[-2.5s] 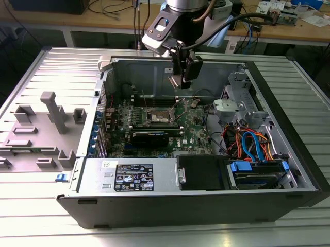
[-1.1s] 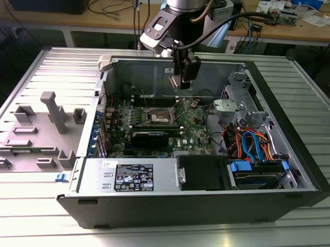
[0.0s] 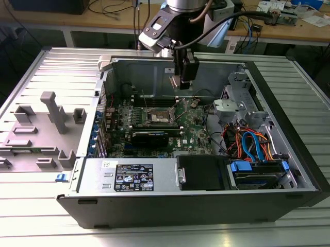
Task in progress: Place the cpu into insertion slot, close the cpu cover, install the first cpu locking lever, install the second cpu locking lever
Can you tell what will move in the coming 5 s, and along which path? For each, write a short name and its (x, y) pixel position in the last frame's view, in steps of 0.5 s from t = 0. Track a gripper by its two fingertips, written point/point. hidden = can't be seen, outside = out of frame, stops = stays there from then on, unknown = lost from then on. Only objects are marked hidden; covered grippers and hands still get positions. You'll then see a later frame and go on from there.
square cpu chip: (180, 81) (181, 81) (181, 82) (181, 82) (181, 84) (180, 85) (178, 88) (176, 90) stops
gripper: (183, 88)/(179, 77) (183, 88)/(179, 77) (183, 88)/(179, 77) (182, 90)/(179, 78) (182, 91)/(179, 79) (181, 92)/(179, 81) (179, 95)/(177, 84) (177, 97)/(175, 85) stops

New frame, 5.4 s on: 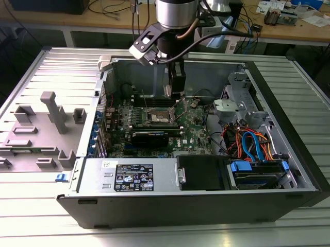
square cpu chip: (174, 91) (173, 93) (170, 94) (166, 95) (165, 96) (165, 98) (164, 99) (164, 101) (163, 102) stops
gripper: (175, 98)/(173, 86) (174, 99)/(172, 88) (171, 101)/(169, 89) (167, 101)/(165, 90) (165, 101)/(164, 90) (165, 103)/(164, 92) (164, 107)/(163, 96) (164, 108)/(163, 97) (163, 109)/(163, 98) stops

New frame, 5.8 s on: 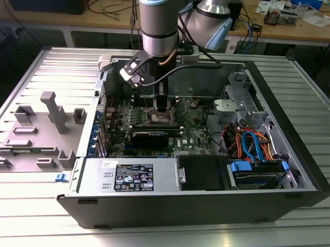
square cpu chip: (162, 105) (161, 105) (161, 105) (160, 105) (159, 106) (160, 108) (160, 110) (161, 112) stops
gripper: (162, 111)/(162, 100) (161, 111)/(161, 100) (159, 111)/(159, 100) (159, 111)/(159, 100) (159, 111)/(159, 100) (160, 113)/(159, 102) (160, 116)/(159, 105) (160, 118)/(159, 107) stops

